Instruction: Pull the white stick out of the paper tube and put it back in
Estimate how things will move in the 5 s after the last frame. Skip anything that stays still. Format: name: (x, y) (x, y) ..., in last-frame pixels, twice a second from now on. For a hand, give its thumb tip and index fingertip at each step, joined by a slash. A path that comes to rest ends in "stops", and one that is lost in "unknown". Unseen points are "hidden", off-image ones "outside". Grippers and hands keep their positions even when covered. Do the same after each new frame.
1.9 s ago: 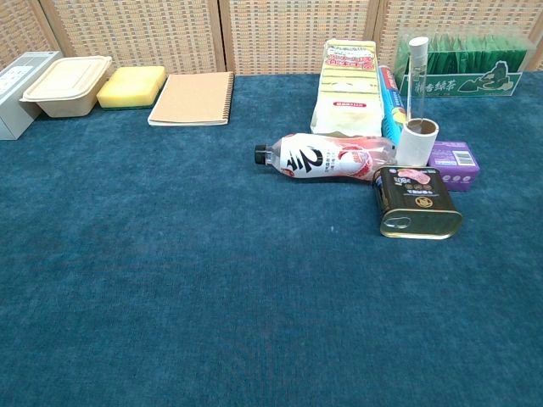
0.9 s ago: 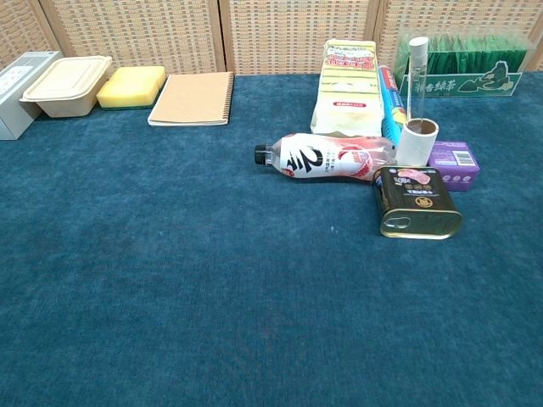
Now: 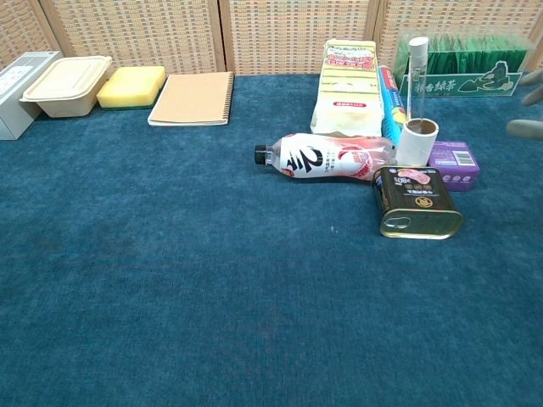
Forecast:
five-fingered robot hand: (508, 127)/(520, 82) (460, 118)/(476, 80) (416, 113)/(436, 79) (386, 122)/(407, 82) (384, 129)/(400, 82) (396, 126)/(406, 76) (404, 124)/(413, 77) (400, 124)/(406, 87) (389, 131)/(396, 96) (395, 125)/(399, 93) (404, 114)/(407, 86)

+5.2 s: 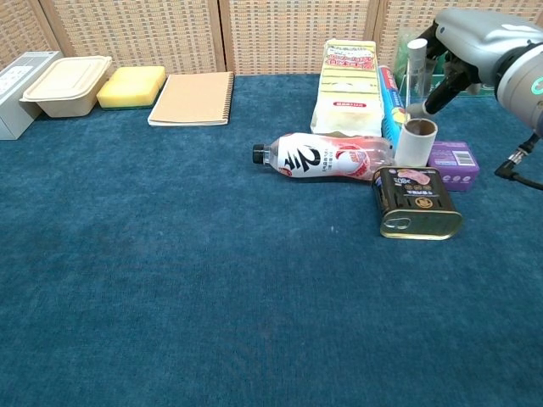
clear test tube with white cap: (414, 102) (415, 100) (411, 97) (414, 80) (421, 57) (434, 34) (465, 6) (496, 0) hidden (541, 13) (541, 36)
five-fingered robot hand: (407, 109)/(411, 83) (408, 108)/(412, 83) (403, 106)/(407, 80) (406, 90)/(412, 62) (416, 62)/(422, 36) (431, 22)/(439, 2) (448, 0)/(456, 0) outside outside outside outside

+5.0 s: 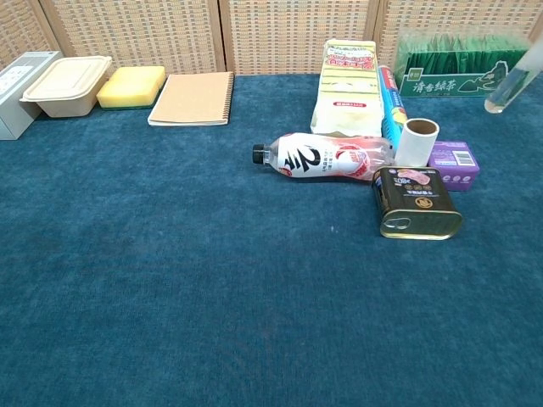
clear test tube with white cap: (541, 36) (506, 37) (511, 30) (515, 17) (514, 26) (490, 36) (485, 36) (475, 32) (476, 31) (474, 37) (468, 40)
five-fingered robot hand: outside (533, 36)/(541, 4) outside outside (529, 11)/(540, 0) (501, 18)/(507, 0) (492, 21)/(497, 0) (474, 23)/(478, 0) (470, 29)/(474, 2) (468, 34)/(471, 8) (463, 36)/(465, 10)

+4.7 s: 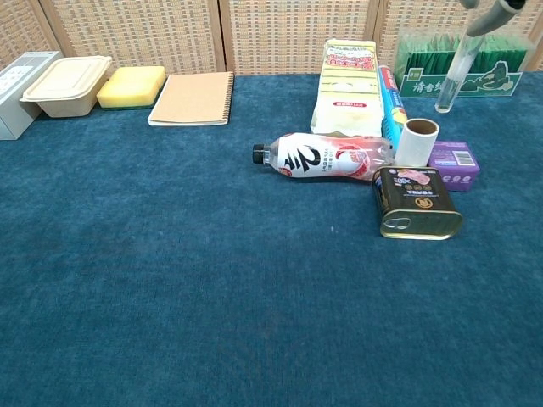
clear test tube with white cap: (474, 36) (465, 42) (450, 52) (435, 54) (430, 56) (436, 68) (435, 79) (431, 89) (422, 103) (414, 111) (415, 109)
five-fingered robot hand: (468, 33)/(470, 7) (460, 38)/(461, 12) (444, 49)/(444, 24) (428, 55)/(427, 31) (422, 56)/(422, 33) (428, 70)/(429, 48) (427, 85)/(428, 64) (424, 96)/(423, 75) (414, 110)/(414, 90) (404, 117)/(404, 98) (406, 115)/(405, 96)

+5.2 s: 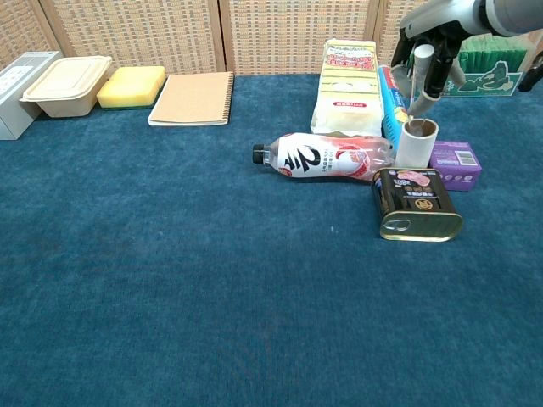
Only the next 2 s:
clear test tube with white cap: (417, 107) (407, 115) stops
five-fingered robot hand: (410, 114)/(407, 95) (420, 108)/(404, 85) (433, 81)/(406, 54) (477, 55)/(445, 23) outside

